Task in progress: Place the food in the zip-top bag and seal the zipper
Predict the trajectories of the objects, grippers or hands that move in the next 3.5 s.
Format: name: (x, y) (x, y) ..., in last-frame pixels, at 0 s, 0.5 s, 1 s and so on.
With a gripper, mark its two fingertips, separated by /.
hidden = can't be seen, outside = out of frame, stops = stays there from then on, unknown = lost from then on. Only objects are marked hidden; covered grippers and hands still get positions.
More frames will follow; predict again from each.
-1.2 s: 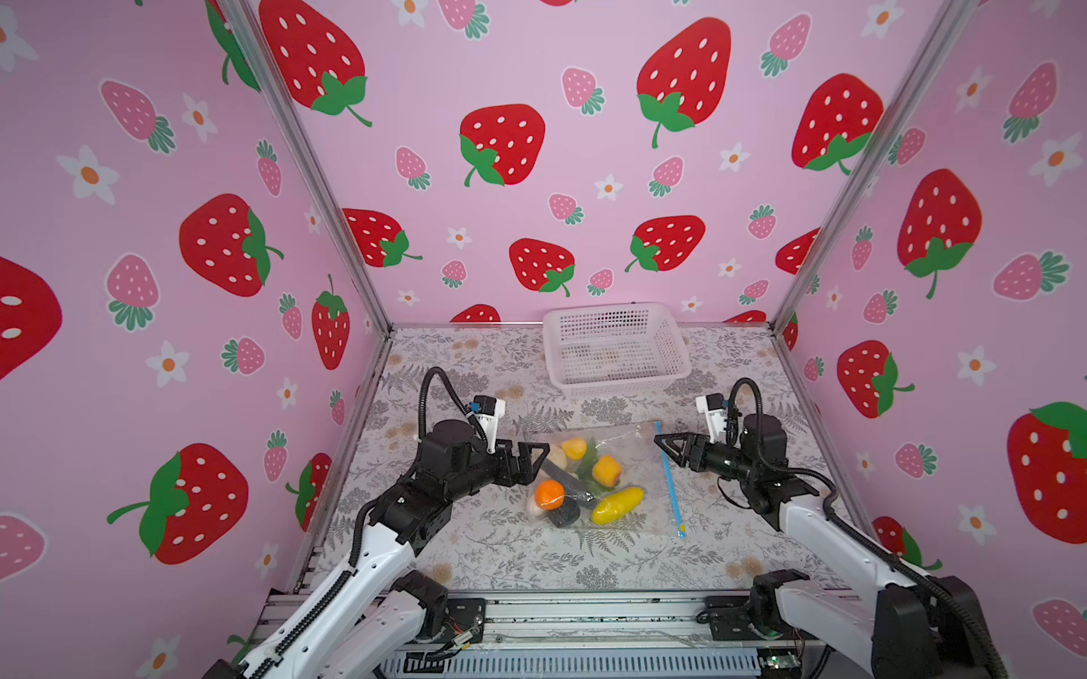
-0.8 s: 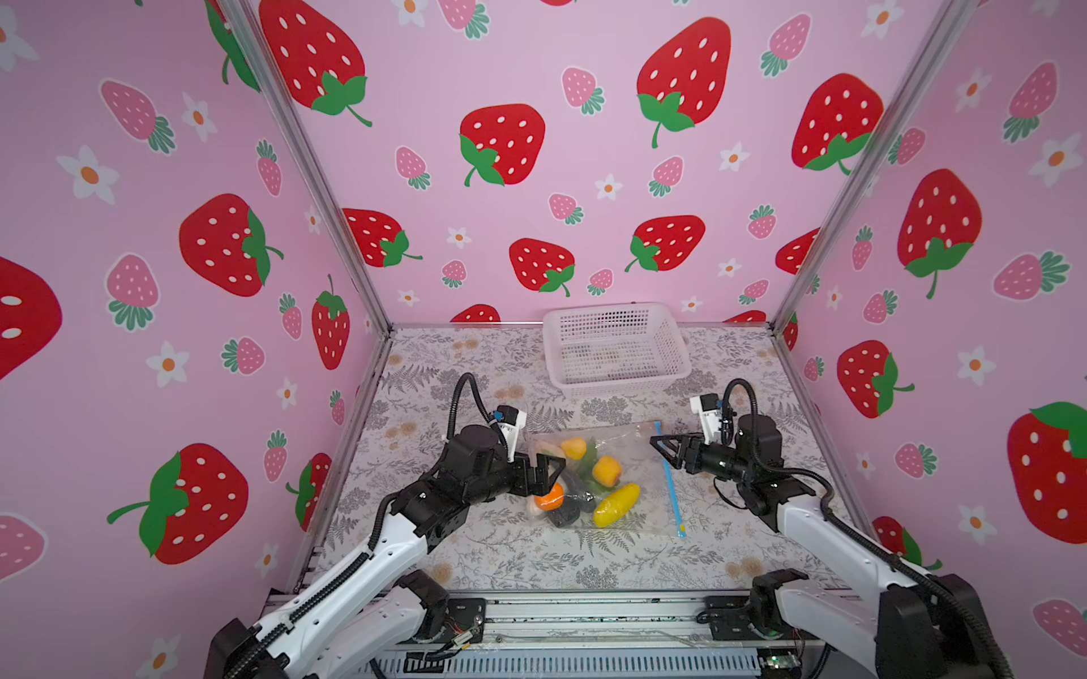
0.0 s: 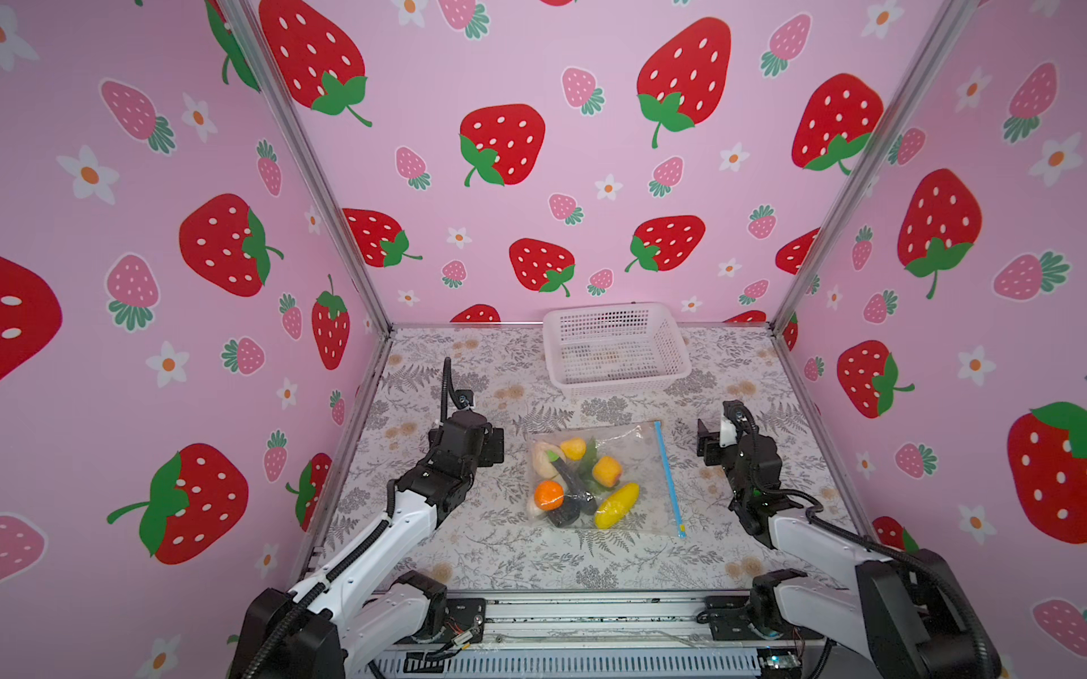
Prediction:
robot's left gripper: (451, 432)/(494, 431) (424, 436)/(463, 431) (429, 422)/(466, 417) stops
robot's right gripper: (701, 421)/(734, 418) (707, 419)/(745, 417) (714, 418)/(758, 419) (714, 416)/(757, 416) stops

